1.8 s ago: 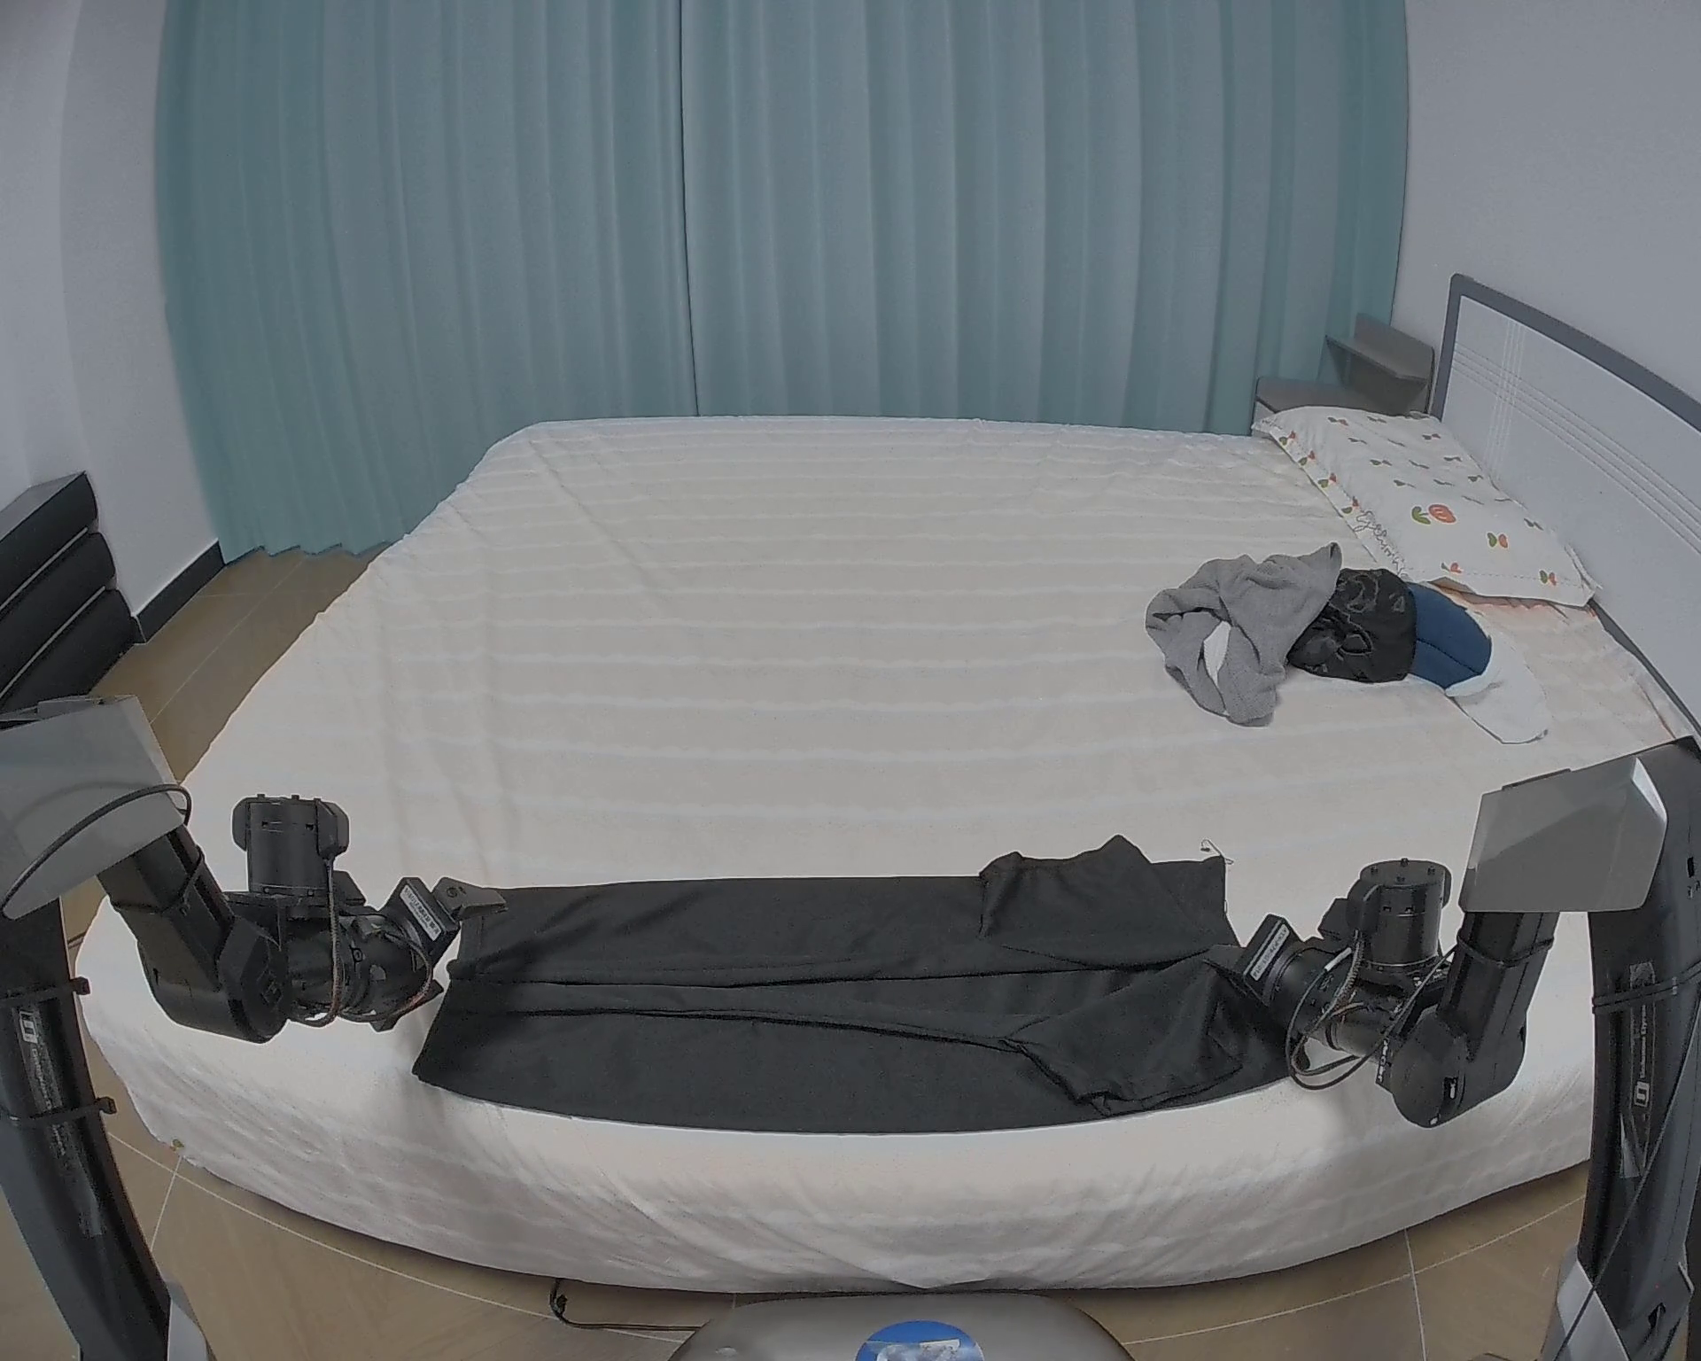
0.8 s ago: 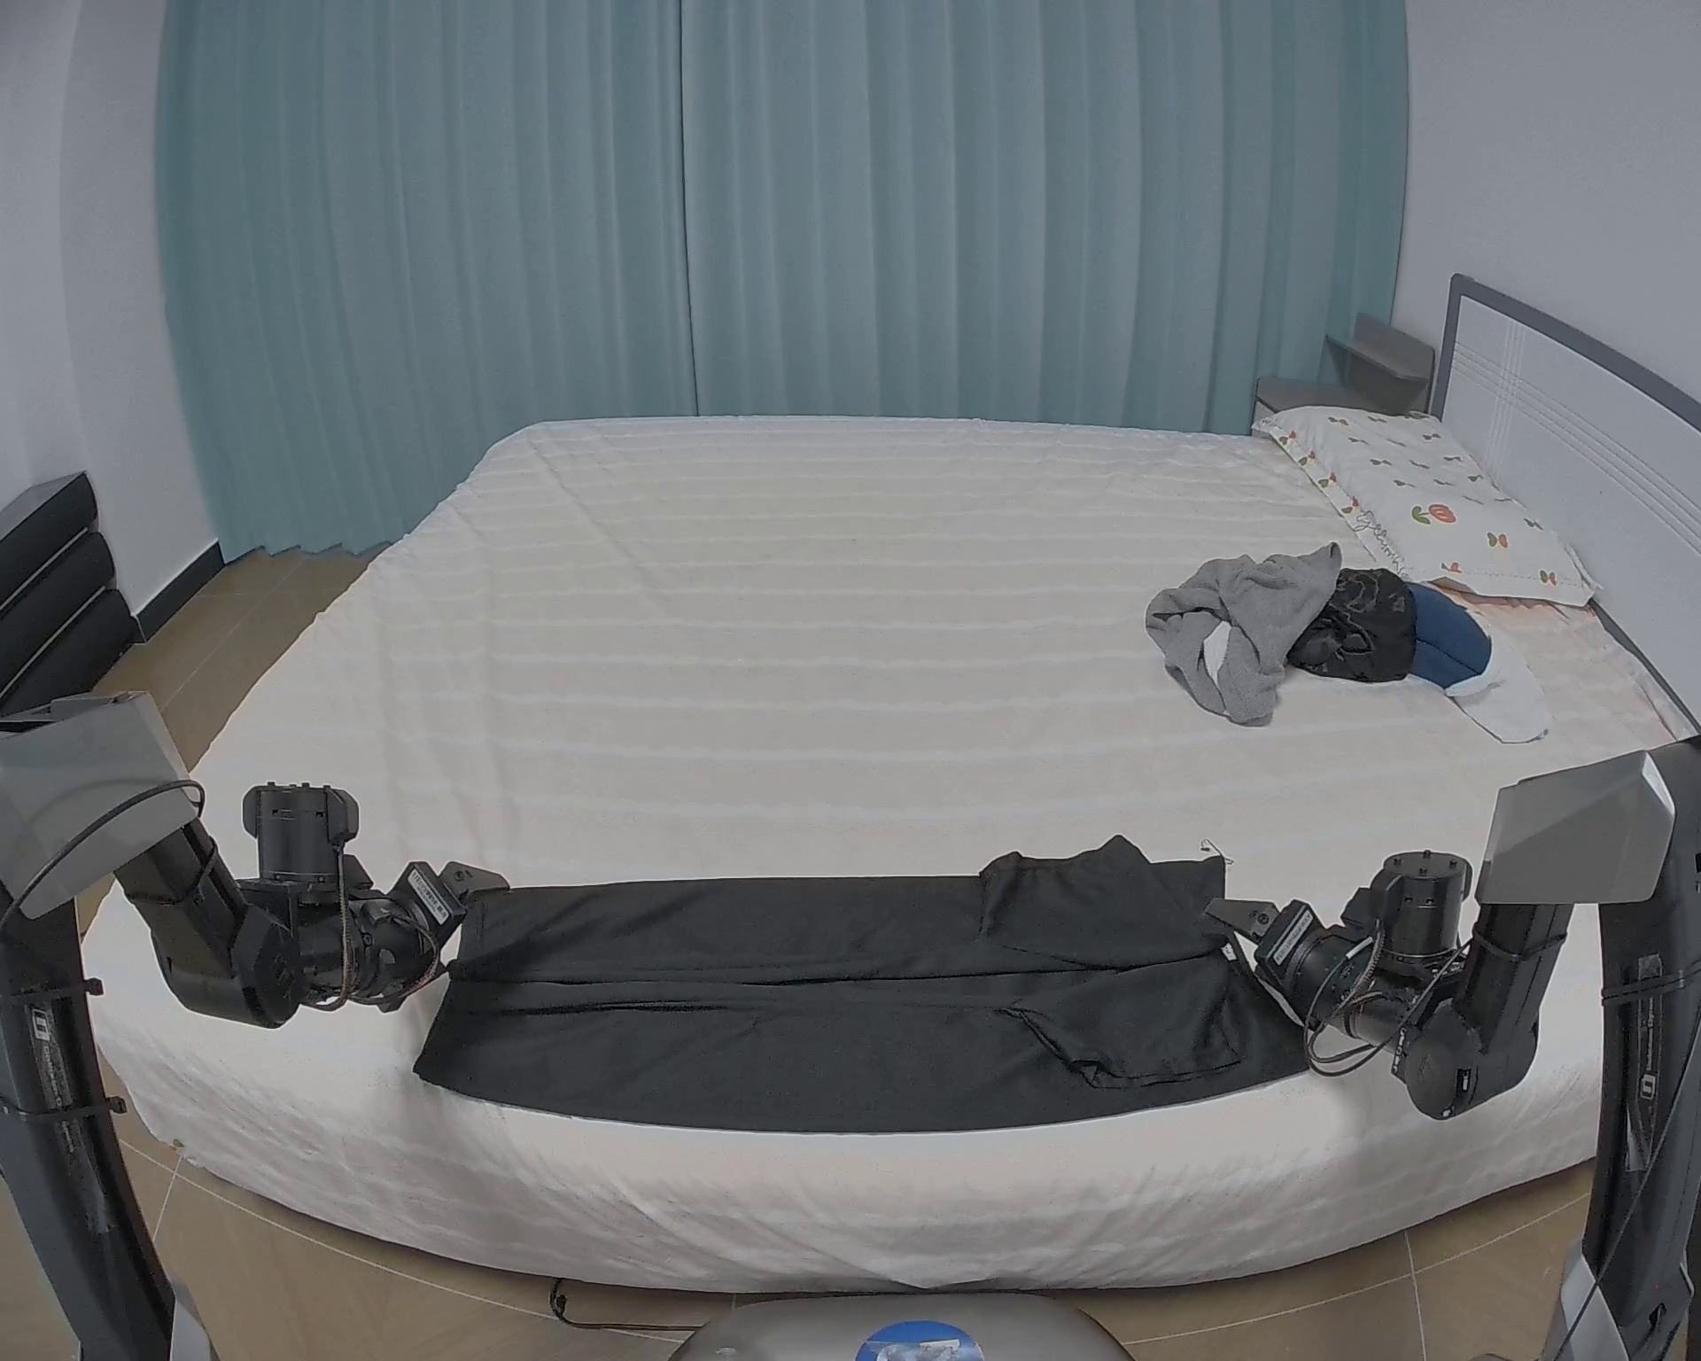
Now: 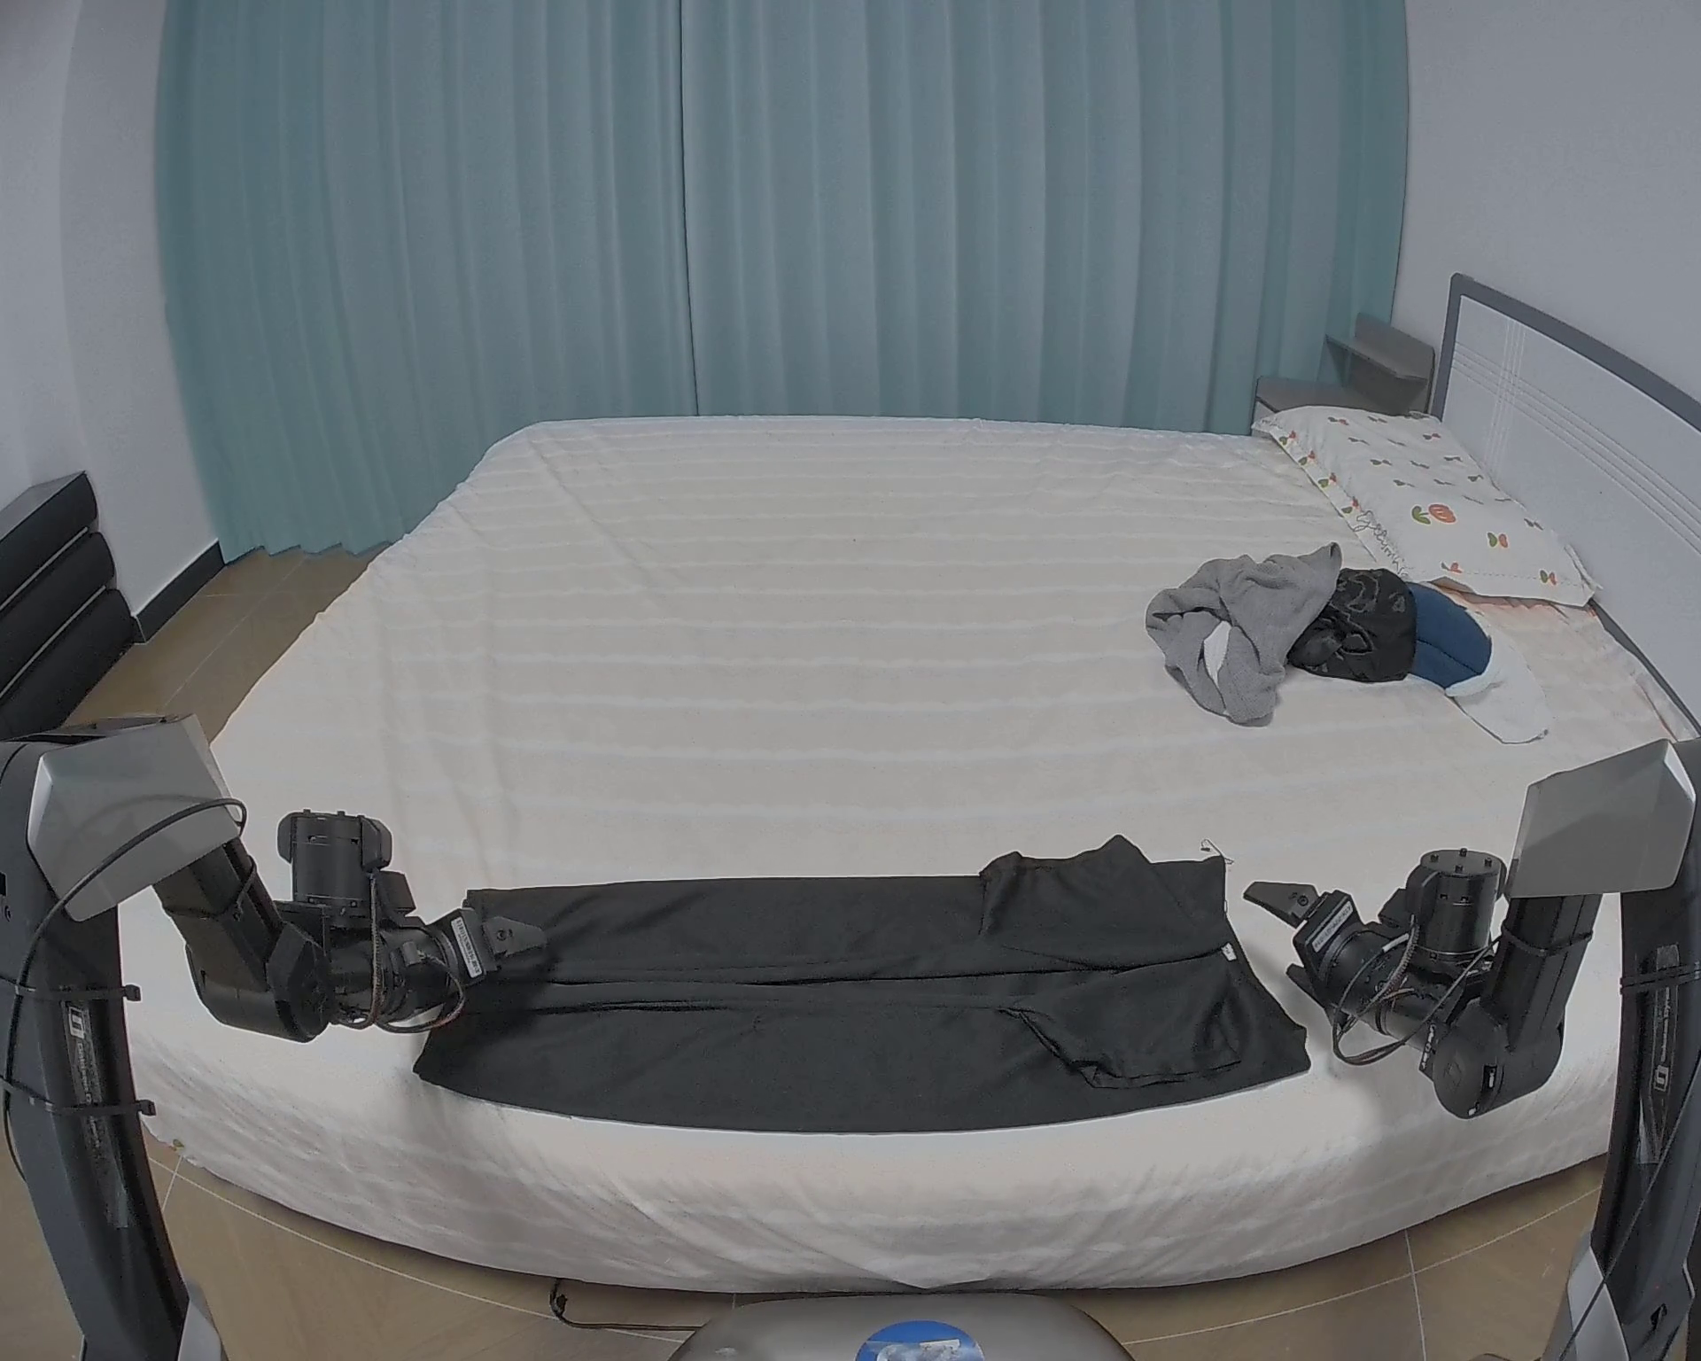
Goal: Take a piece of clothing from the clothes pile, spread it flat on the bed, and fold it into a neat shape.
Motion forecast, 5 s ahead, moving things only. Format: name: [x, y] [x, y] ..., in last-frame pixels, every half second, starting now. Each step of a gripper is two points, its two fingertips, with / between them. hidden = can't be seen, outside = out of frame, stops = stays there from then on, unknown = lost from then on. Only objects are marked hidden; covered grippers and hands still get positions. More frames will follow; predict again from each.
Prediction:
black shirt: [866, 997] [866, 997] [866, 997] [869, 967] [873, 951] [832, 949] [781, 950] [730, 956] [698, 965] [703, 971] [707, 976]
robot's left gripper: [457, 980]/[539, 939] [482, 982]/[506, 971] [485, 967]/[492, 964] [484, 950]/[491, 947] [495, 923]/[502, 920] [519, 901]/[526, 897] [579, 850]/[587, 845] [675, 837]/[684, 833] [760, 861]/[770, 858] [770, 897]/[892, 850] [713, 911]/[828, 849]

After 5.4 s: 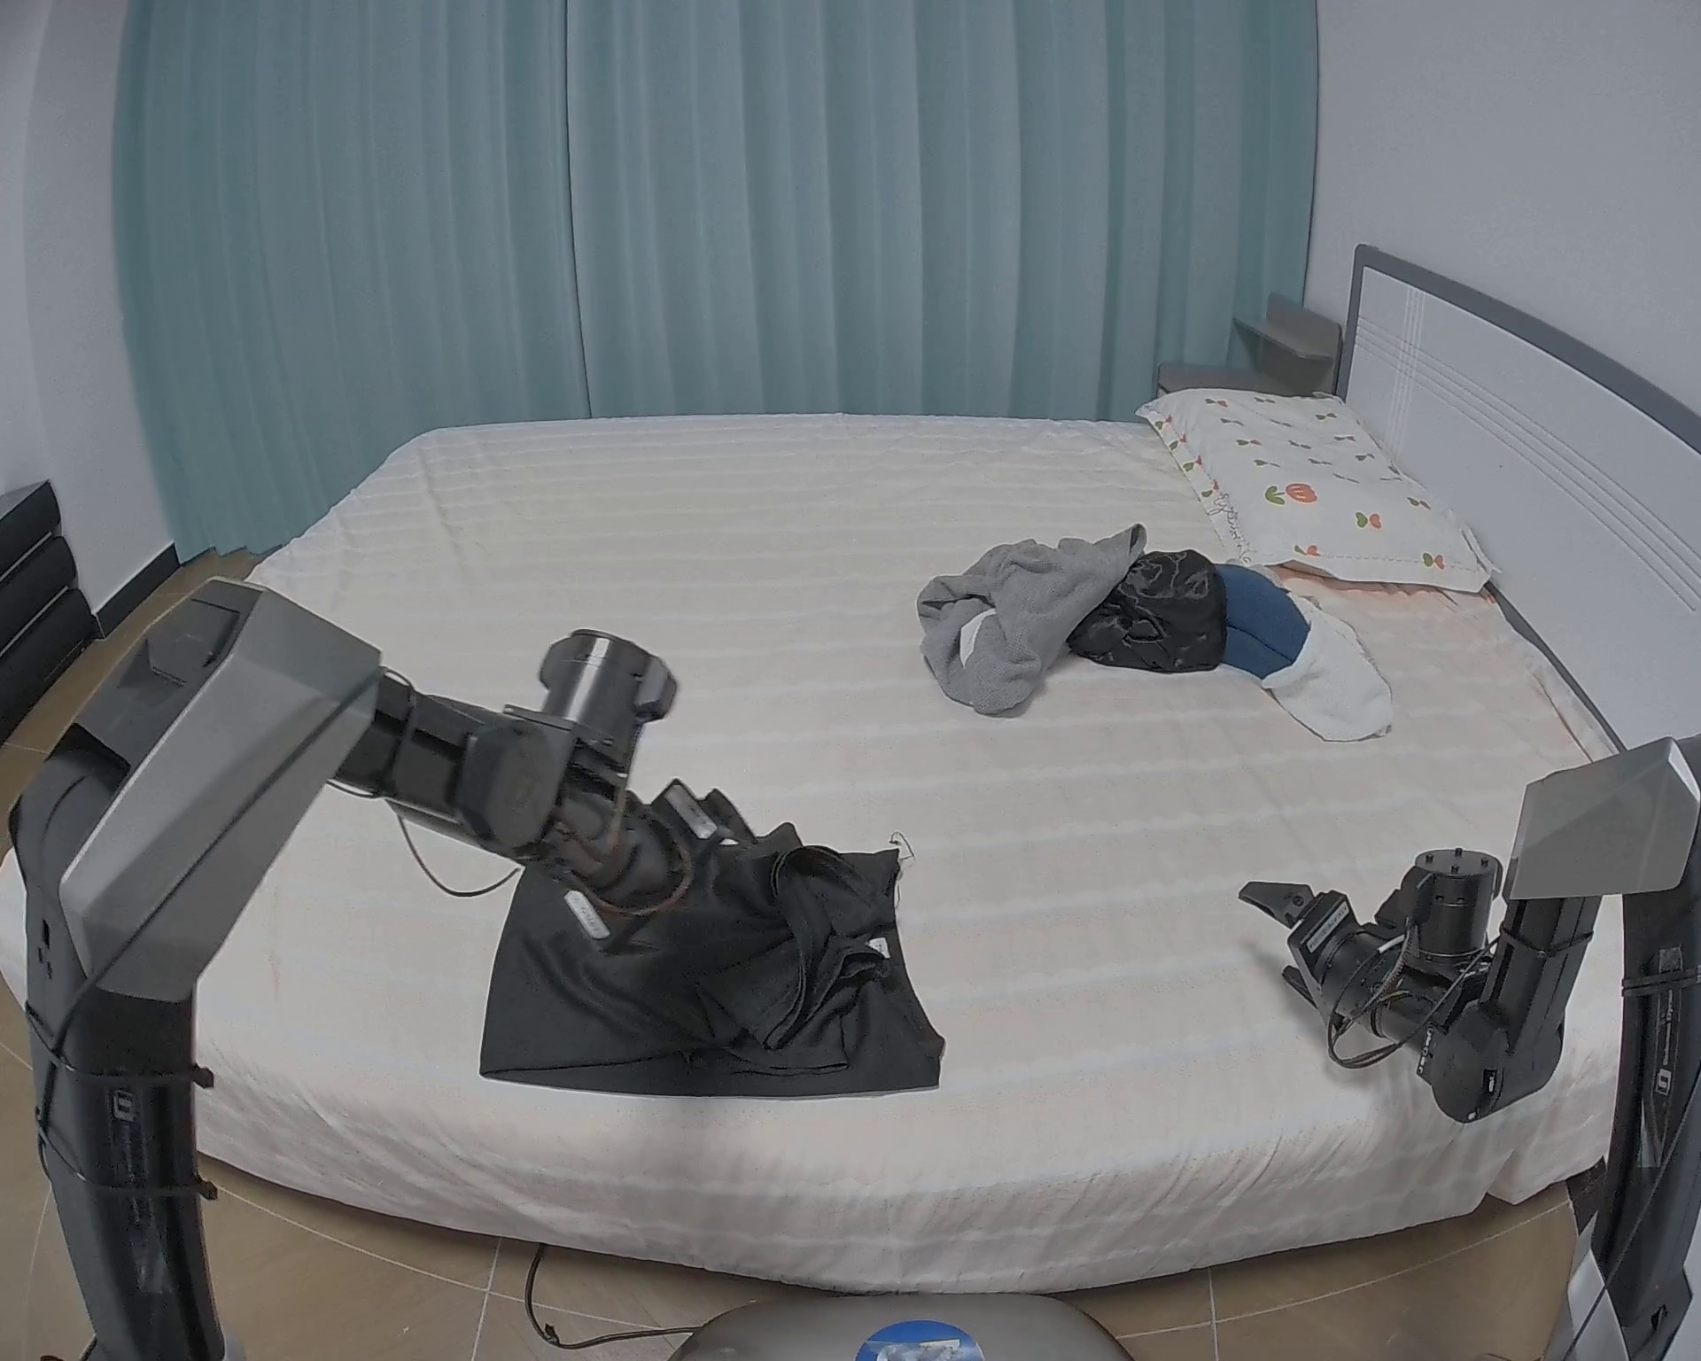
black shirt: [707, 976] [776, 976] [904, 976] [967, 986] [967, 991] [967, 991] [969, 991] stops
robot's left gripper: [654, 937]/[744, 845] [561, 955]/[628, 852] [546, 961]/[611, 858] stops
robot's right gripper: [1249, 881]/[1289, 960] [1137, 900]/[1203, 971] [1008, 913]/[1092, 965] [1000, 954]/[1085, 1001] [1020, 980]/[1106, 1025] [1020, 980]/[1093, 1018] [1095, 1013]/[1099, 1014] [1172, 1020]/[1177, 1021] [1209, 1020]/[1213, 1021] [1179, 995]/[1256, 1007] [1144, 857]/[1223, 893]

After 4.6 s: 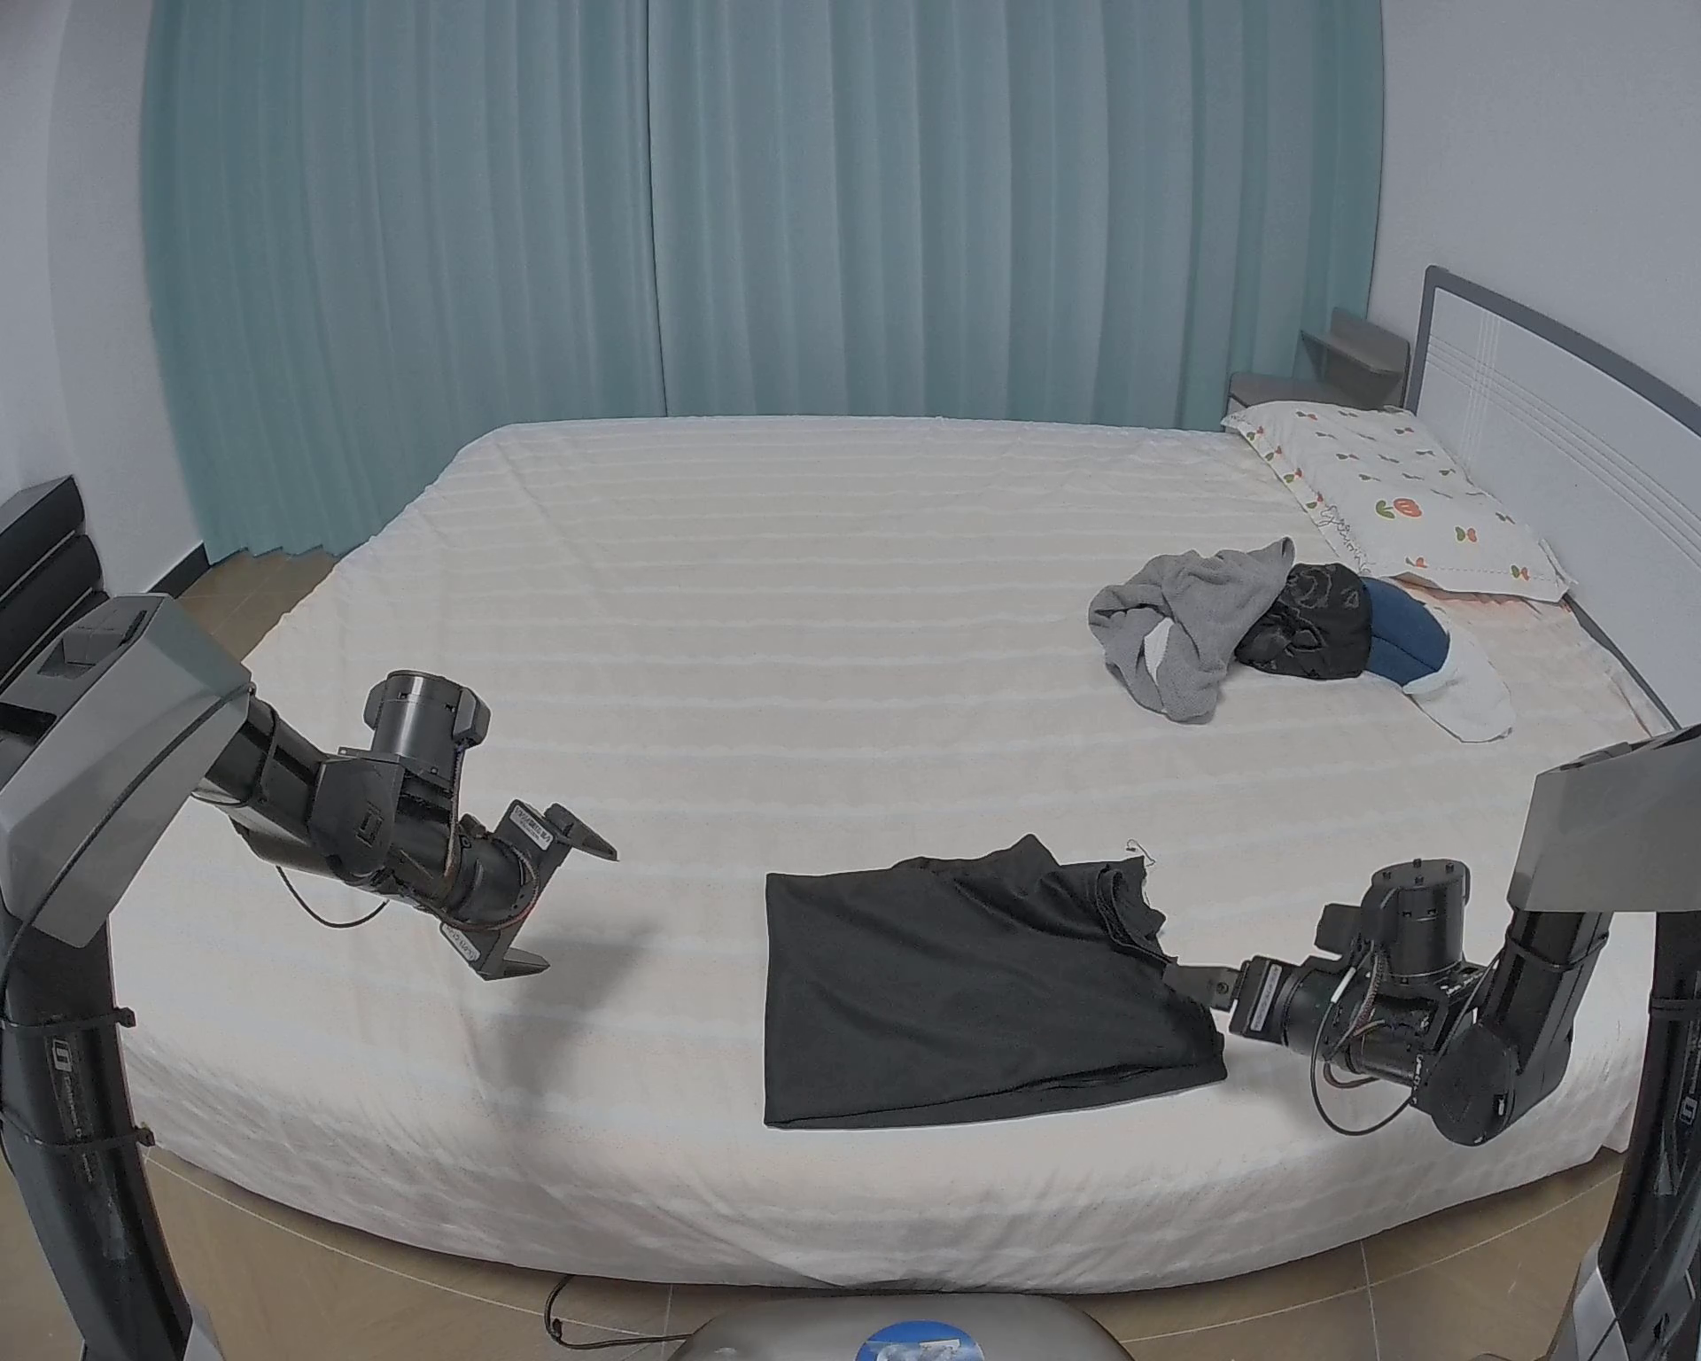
robot's right gripper: [1173, 961]/[1259, 983] [1125, 851]/[1206, 887] [1066, 829]/[1141, 879] [1066, 838]/[1106, 864] [1146, 831]/[1150, 834] [1169, 839]/[1172, 842] [1156, 835]/[1188, 862] [1157, 897]/[1218, 955] [1160, 964]/[1221, 1005] [1173, 990]/[1210, 1008] [1218, 1018]/[1221, 1020]

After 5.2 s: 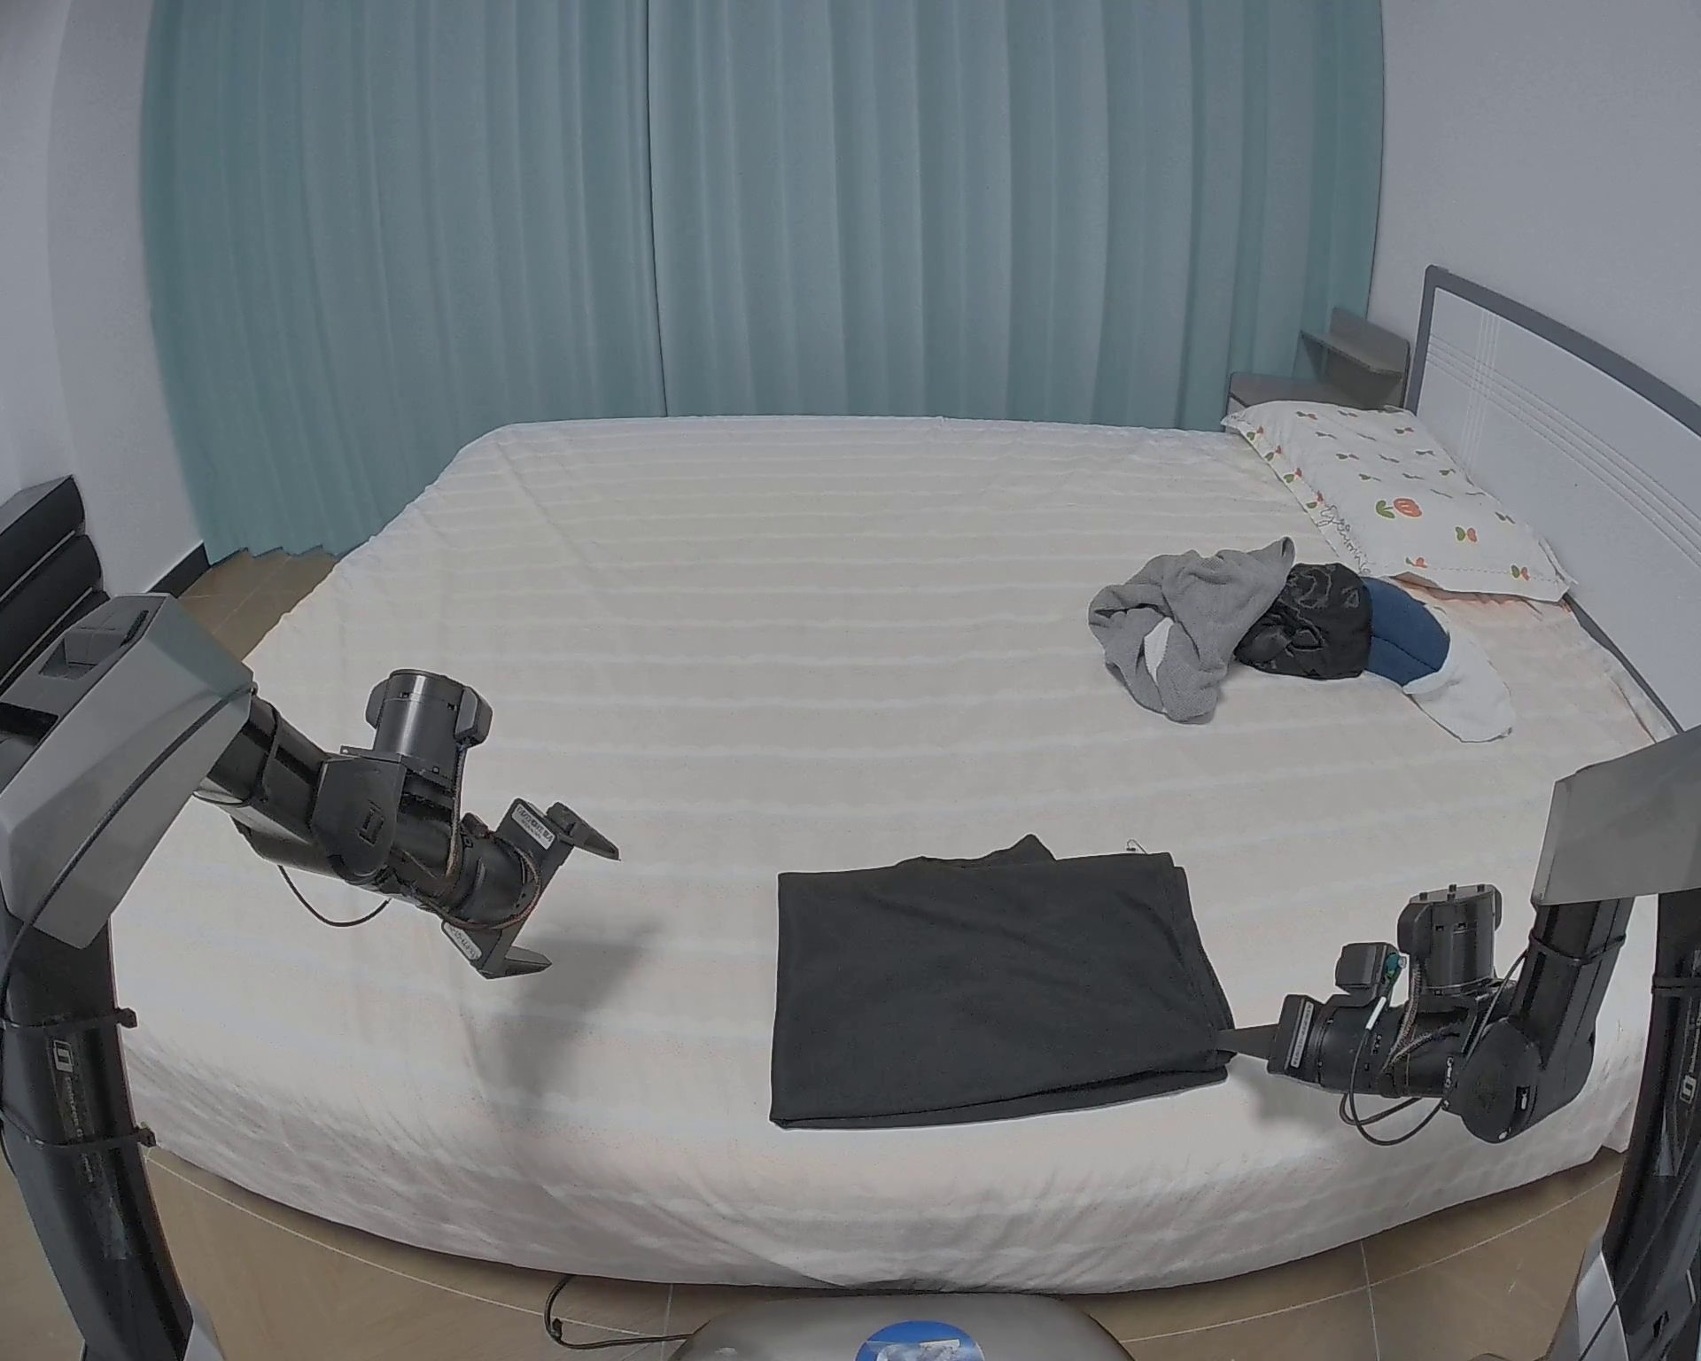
black shirt: [994, 986] [998, 1009] [1002, 1031] [1005, 1046] stops
robot's right gripper: [1223, 1027]/[1227, 1028] [1227, 1025]/[1237, 1029] [1201, 891]/[1258, 940] [1144, 844]/[1199, 900] [1139, 854]/[1194, 909] [1176, 891]/[1178, 894] [1197, 884]/[1200, 887] [1198, 889]/[1201, 892] [1198, 897]/[1201, 900] [1197, 904]/[1200, 907] [1183, 855]/[1227, 922]

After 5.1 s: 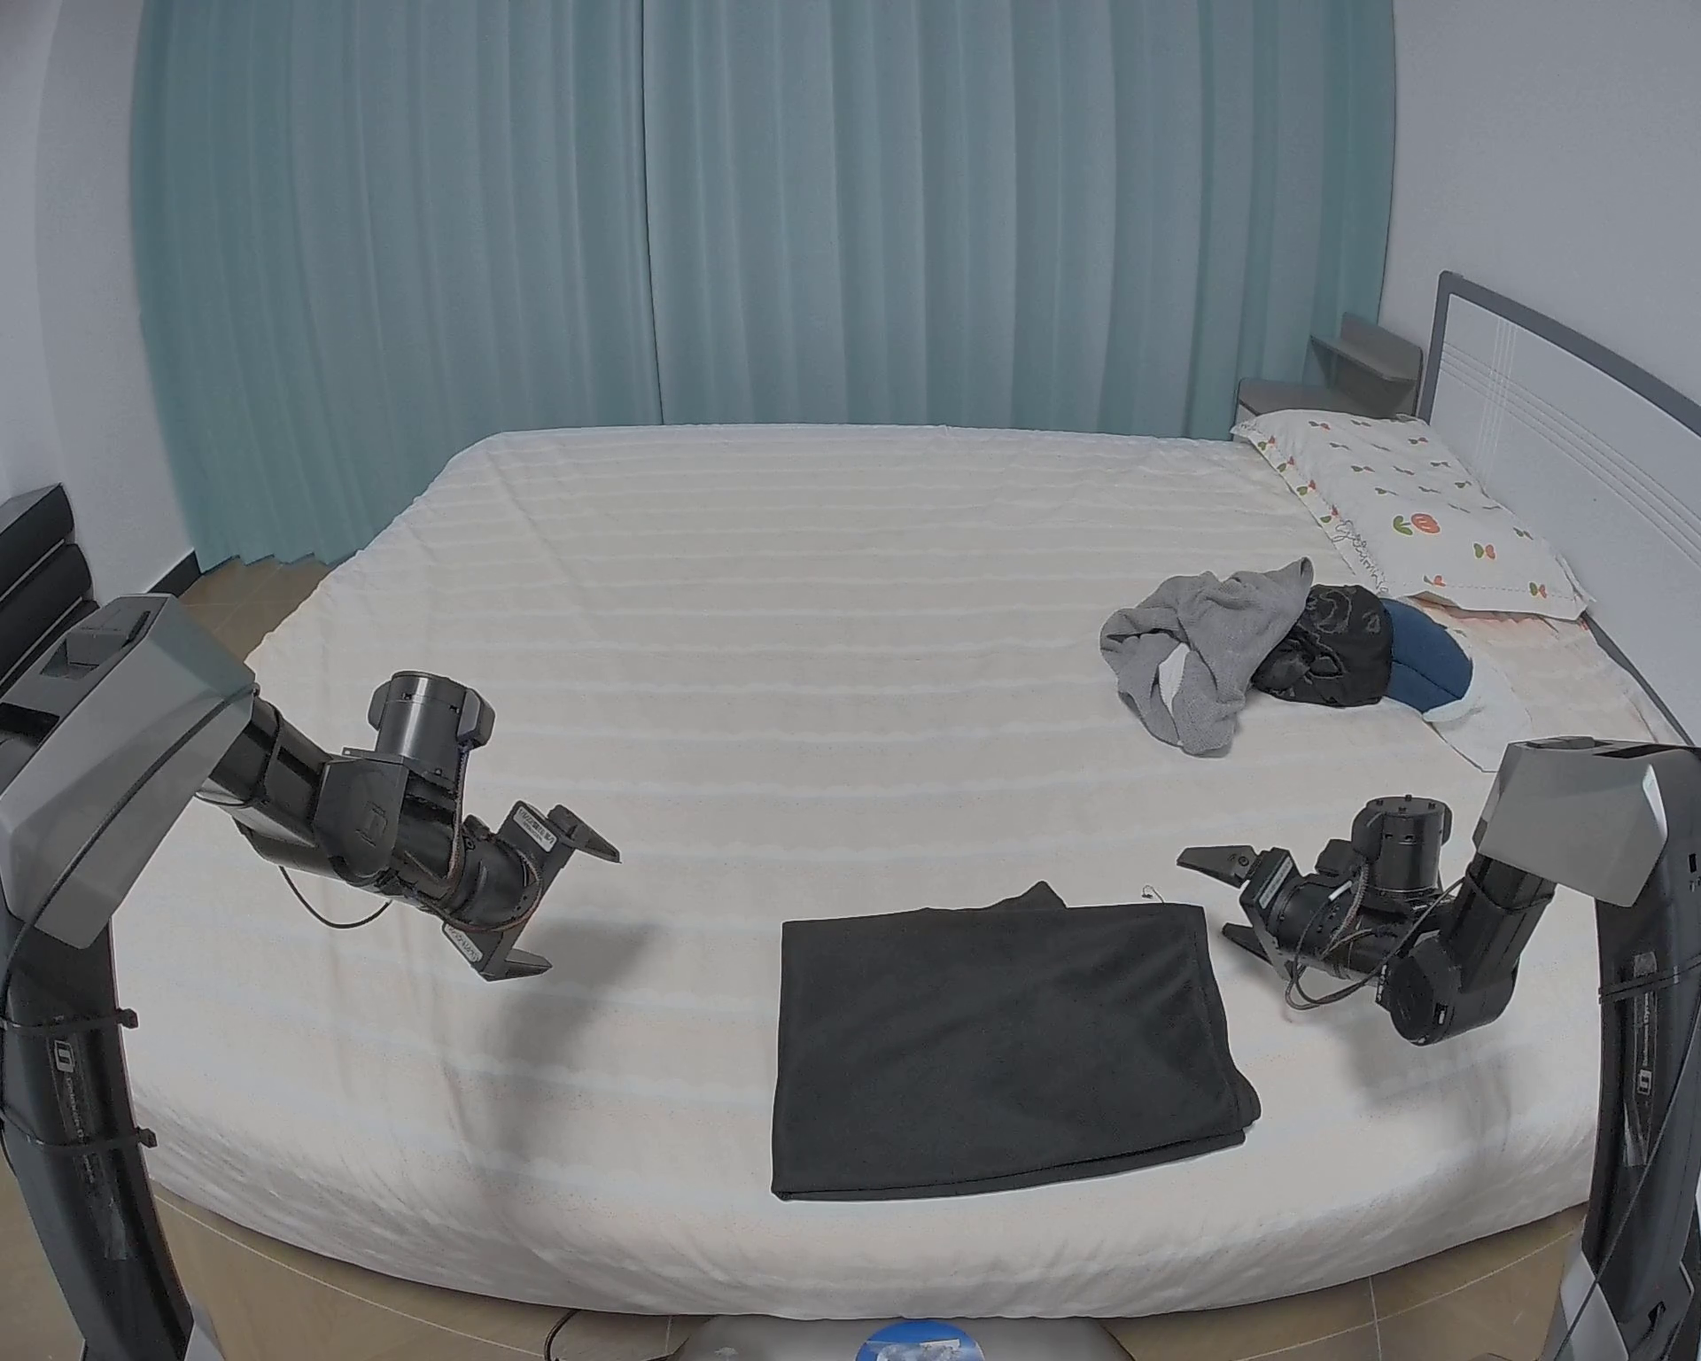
black shirt: [1007, 1047] [1001, 1019] [990, 991] [899, 991] [881, 1002] stops
robot's left gripper: [549, 963]/[615, 860] [554, 963]/[620, 860] [564, 955]/[631, 852] [569, 955]/[637, 853] [581, 959]/[660, 870] [606, 942]/[690, 885] [637, 1004]/[728, 965] [653, 1003]/[719, 974] [683, 989]/[690, 987] stops

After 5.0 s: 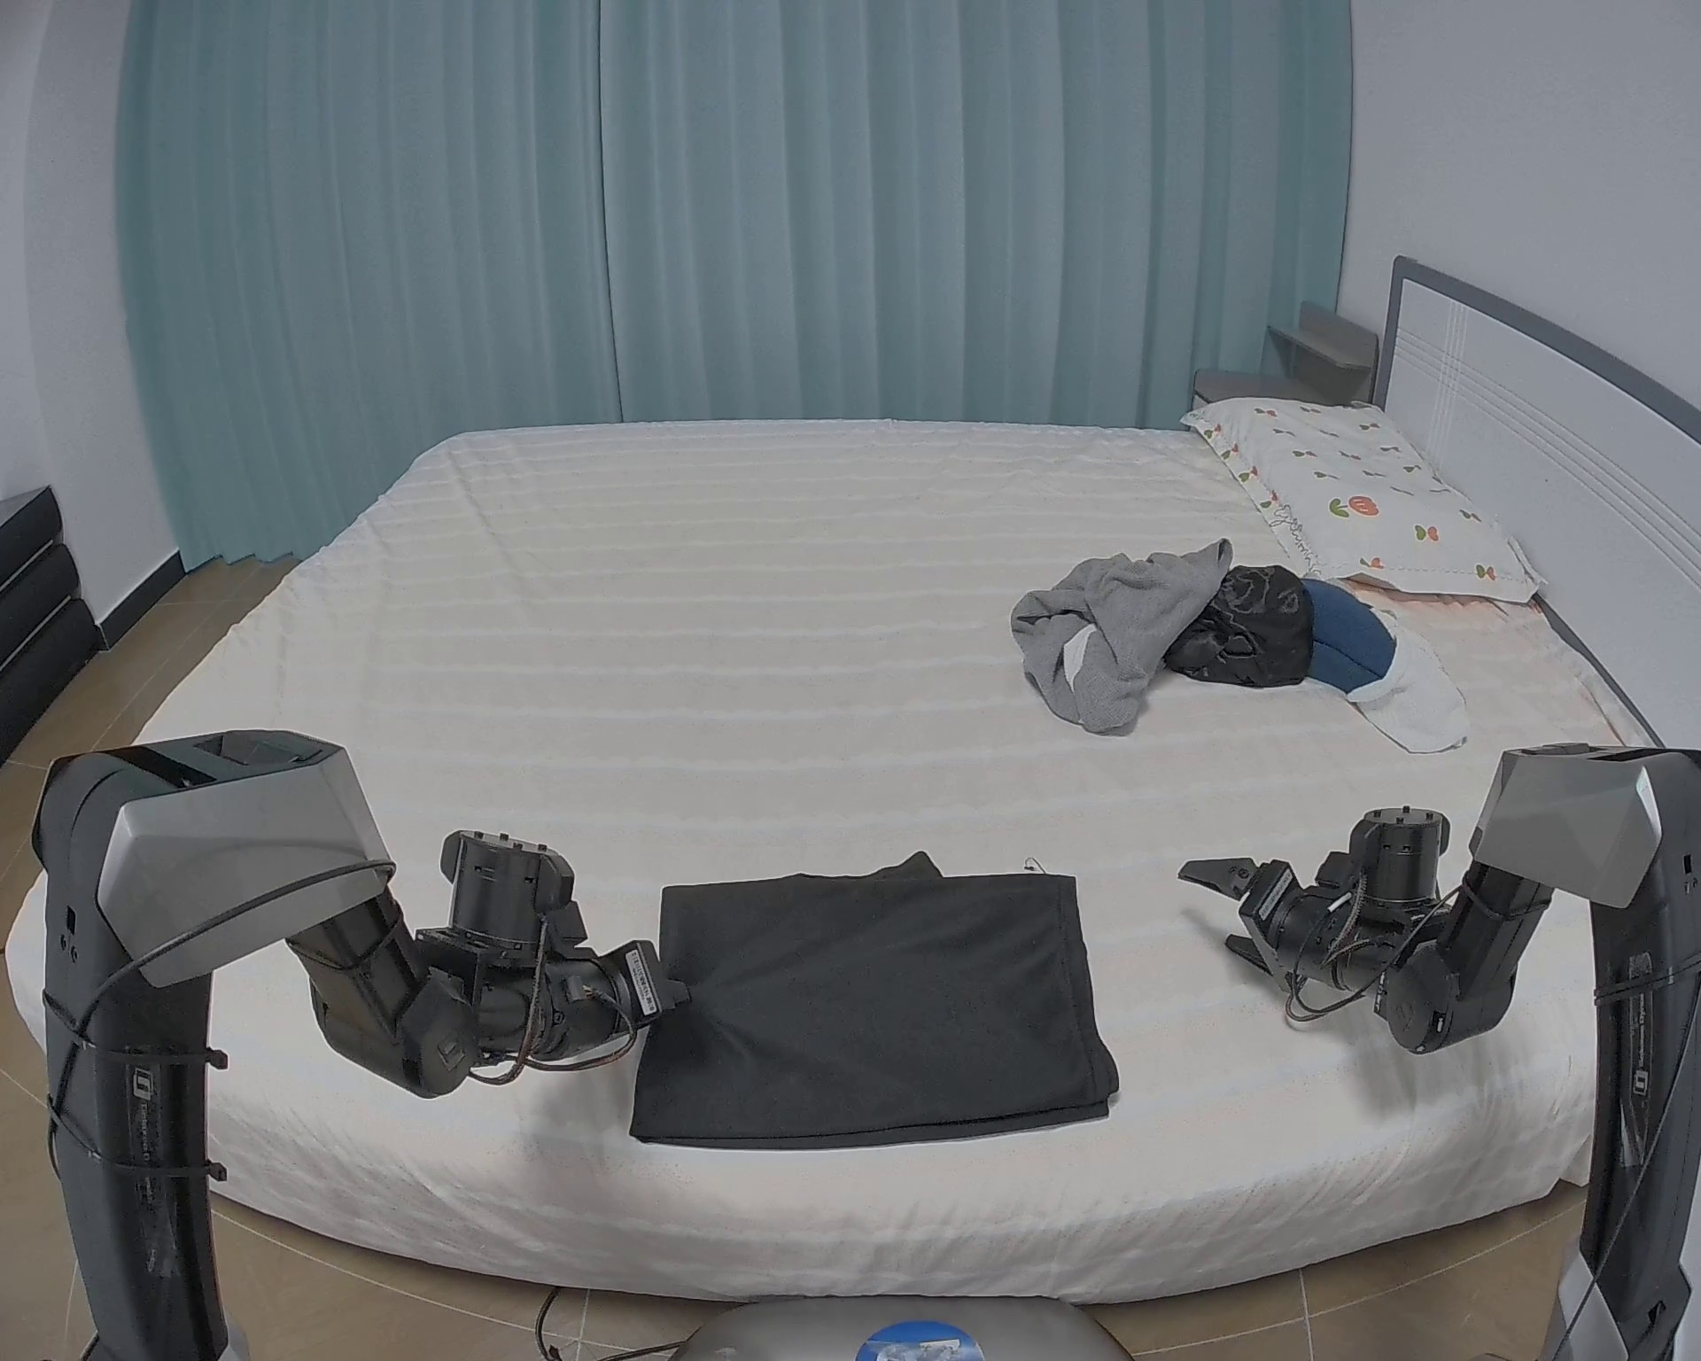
black shirt: [869, 1007] [869, 1010] [888, 1013] [877, 1015] [877, 1018] [881, 1024] [885, 1030] [889, 1038] stops
robot's left gripper: [677, 996]/[683, 993] [677, 991]/[683, 989] [668, 986]/[674, 983] [658, 983]/[665, 981] [655, 985]/[661, 982] [657, 998]/[663, 995] [667, 1023]/[673, 1020] [626, 1045]/[721, 1005] [626, 1032]/[716, 979] [617, 1011]/[701, 948] [501, 900]/[588, 820]
robot's right gripper: [1188, 861]/[1231, 931] [1188, 862]/[1231, 931] [1185, 863]/[1228, 933] [1179, 864]/[1222, 934] [1168, 867]/[1213, 937] [1157, 871]/[1203, 940] [1148, 874]/[1196, 942] [1141, 882]/[1190, 949] [1127, 885]/[1177, 952] [1125, 884]/[1178, 951] [1175, 839]/[1244, 902]

